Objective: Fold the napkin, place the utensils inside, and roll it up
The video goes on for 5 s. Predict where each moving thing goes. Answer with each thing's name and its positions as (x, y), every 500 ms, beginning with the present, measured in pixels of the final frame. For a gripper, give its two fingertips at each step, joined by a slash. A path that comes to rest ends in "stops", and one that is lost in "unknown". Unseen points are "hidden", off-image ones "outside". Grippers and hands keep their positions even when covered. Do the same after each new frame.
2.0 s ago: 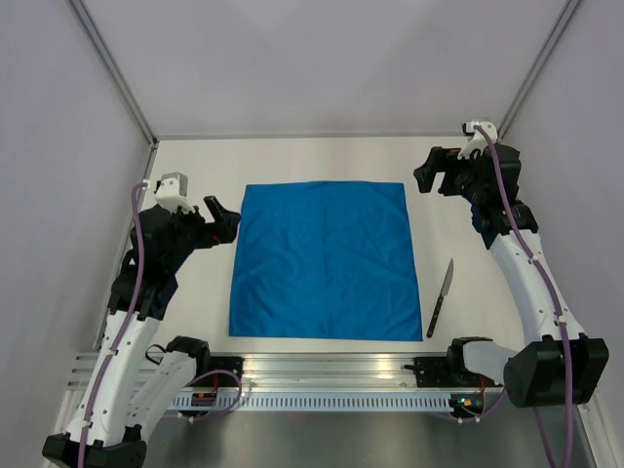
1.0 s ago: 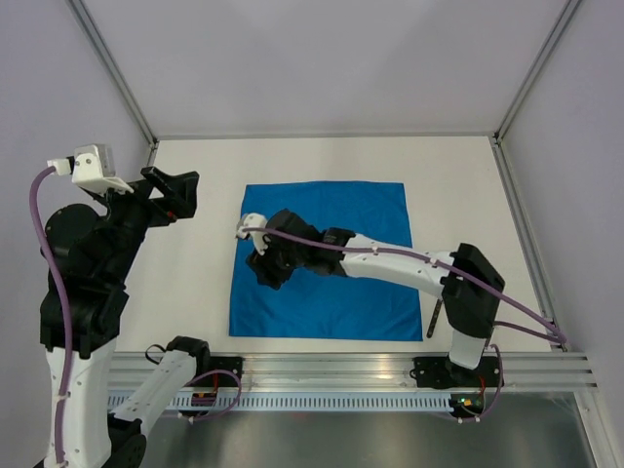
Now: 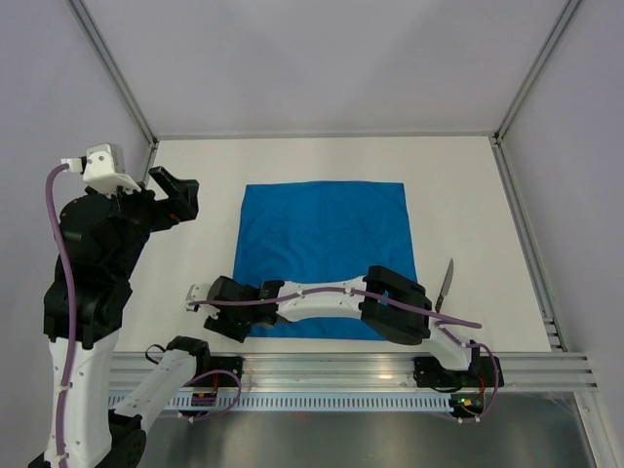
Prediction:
blue cloth napkin: (326, 261) (326, 261) (324, 262) (328, 259) (332, 256) (338, 251) (344, 247) (348, 245) (351, 242) stops
robot's left gripper: (157, 189)/(195, 180) (156, 190)/(195, 181) (158, 193)/(197, 184) (161, 194)/(199, 185) (168, 193)/(205, 185) (176, 193)/(212, 185) (188, 193)/(222, 185) (197, 193)/(230, 185) (201, 191)/(233, 184) stops
robot's right gripper: (228, 335)/(233, 321) (229, 333)/(234, 321) (231, 325)/(231, 325) (228, 319)/(228, 319) (246, 267)/(246, 267) (295, 228)/(295, 228) (327, 214)/(327, 214) (348, 206)/(348, 206) (362, 197)/(362, 197) (370, 192)/(370, 192) (372, 190)/(372, 190)

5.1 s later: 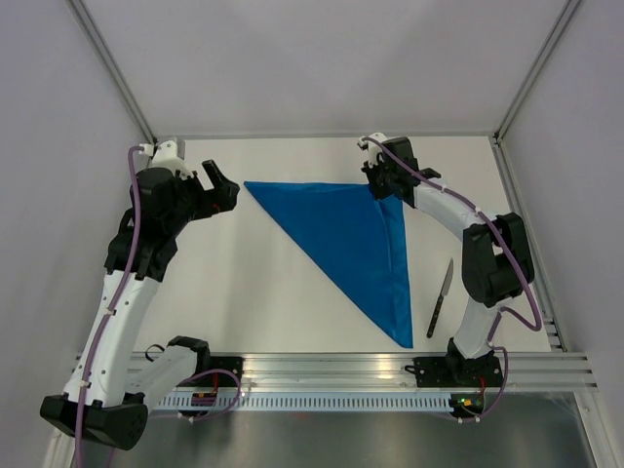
robot's left gripper: (204, 193)/(236, 186) (205, 193)/(237, 186) (206, 193)/(238, 186) (209, 195)/(241, 188) (210, 196)/(242, 189) (212, 196)/(242, 189) (212, 198)/(243, 190) (221, 206)/(249, 198) (233, 208)/(259, 202) stops
robot's right gripper: (372, 188)/(372, 188) (377, 183)/(377, 183) (382, 182)/(382, 182) (385, 181)/(385, 181) (390, 180)/(390, 180) (391, 184)/(391, 184) (388, 185)/(398, 181) (408, 201)/(425, 196) (442, 267)/(458, 258) (436, 299)/(448, 289) (434, 310)/(444, 300)

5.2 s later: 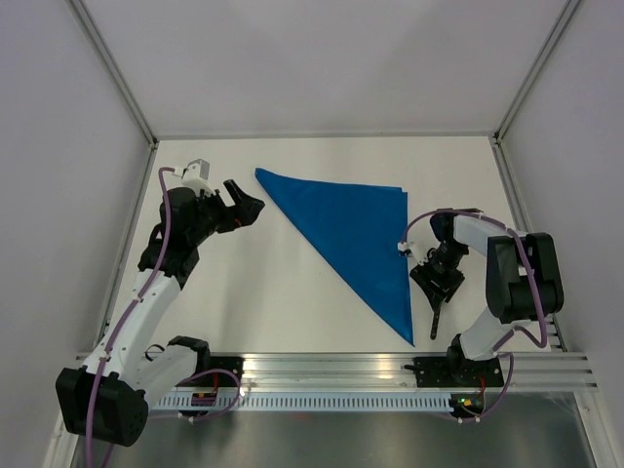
black-handled knife: (440, 298) (440, 298) (439, 299) (439, 300) (438, 300) (439, 301) (437, 276) (432, 253) (439, 238) (394, 227) (342, 227)
robot's left gripper: (236, 209)/(262, 202) (237, 209)/(262, 203) (238, 210)/(263, 204) (238, 210)/(263, 203) (238, 210)/(263, 203) (237, 210)/(263, 203) (236, 205)/(262, 198) (236, 204)/(262, 197) (236, 203)/(262, 196) (235, 197)/(261, 190) (229, 188)/(256, 181)
robot's right gripper: (434, 310)/(444, 301) (435, 309)/(444, 301) (434, 307)/(444, 301) (435, 303)/(440, 300) (434, 304)/(441, 300) (438, 303)/(441, 301) (438, 283)/(439, 282) (432, 254)/(433, 253) (442, 241)/(444, 240) (406, 219)/(408, 218) (341, 230)/(342, 229)

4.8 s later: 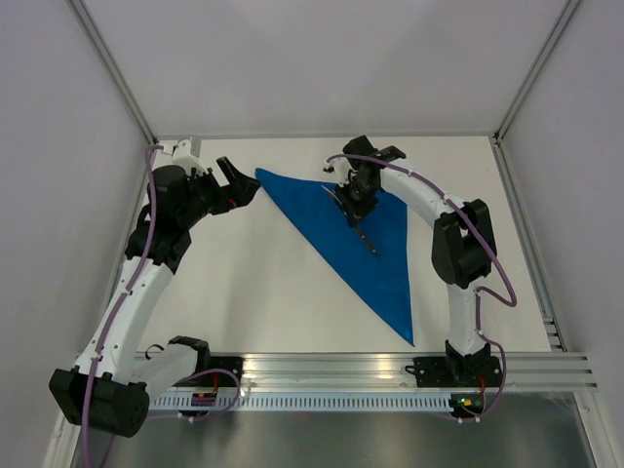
black-handled knife: (350, 220) (326, 240) (326, 243) stops
robot's left gripper: (231, 189)/(258, 182) (226, 189)/(253, 181) (226, 190)/(253, 182) (225, 190)/(252, 181) (225, 190)/(253, 182) (225, 190)/(253, 182) (276, 203)/(302, 212) (346, 277)/(361, 310) (382, 311)/(387, 343) (400, 321)/(402, 343) (409, 327)/(409, 342)
robot's right gripper: (352, 224)/(353, 223) (329, 243)/(330, 242) (327, 248)/(329, 247) (327, 249)/(328, 249) (327, 250)/(328, 249) (320, 246)/(328, 241) (362, 185)/(373, 183) (434, 187)/(446, 189) (436, 184)/(446, 186) stops

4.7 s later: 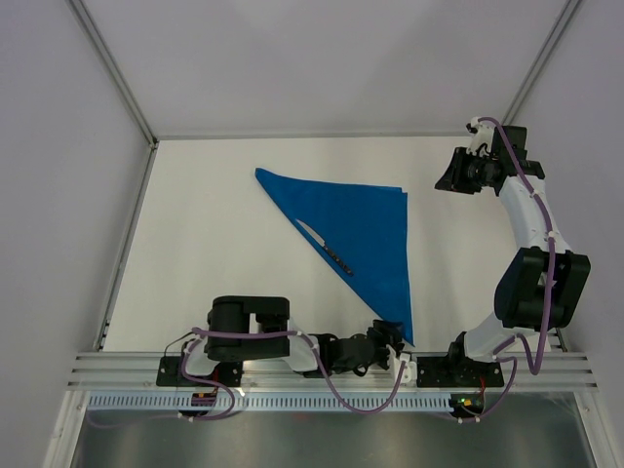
blue cloth napkin: (355, 238) (355, 238) (355, 238) (350, 228) (346, 223) (343, 220) stops
robot's left gripper: (405, 325)/(406, 343) (410, 330)/(411, 340) (410, 335)/(410, 335) (399, 272)/(399, 272) (349, 231)/(349, 231) (324, 220)/(324, 220) (317, 222)/(317, 222) (312, 224)/(312, 224) (307, 225)/(310, 224) (296, 215)/(306, 209) (251, 181)/(261, 171)
robot's right gripper: (437, 185)/(442, 186) (437, 187)/(440, 187) (437, 187)/(440, 188) (437, 187)/(439, 188) (432, 189)/(435, 189) (427, 191)/(429, 192) (422, 192)/(425, 193) (417, 195)/(420, 195) (414, 197)/(417, 197) (413, 198)/(415, 198) (409, 200)/(411, 200)

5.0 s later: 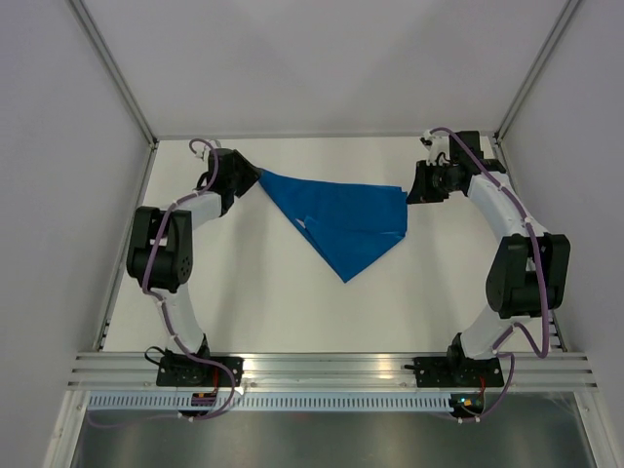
blue cloth napkin: (342, 218) (342, 218) (341, 219) (341, 221) (342, 221) (349, 224) (351, 226) stops
robot's left gripper: (251, 182)/(261, 171) (255, 184)/(265, 174) (261, 179)/(261, 179) (249, 189)/(249, 189) (279, 176)/(279, 176) (334, 221)/(334, 221) (339, 241)/(339, 241) (344, 258)/(344, 258) (345, 257)/(350, 261) (337, 225)/(344, 229) (297, 197)/(300, 196)
robot's right gripper: (408, 200)/(411, 200) (405, 201)/(407, 201) (403, 202)/(405, 202) (395, 206)/(397, 206) (384, 212)/(385, 211) (384, 214)/(385, 213) (383, 215)/(384, 214) (381, 216)/(383, 216) (381, 218)/(382, 218) (388, 222)/(389, 221) (399, 249)/(400, 248)

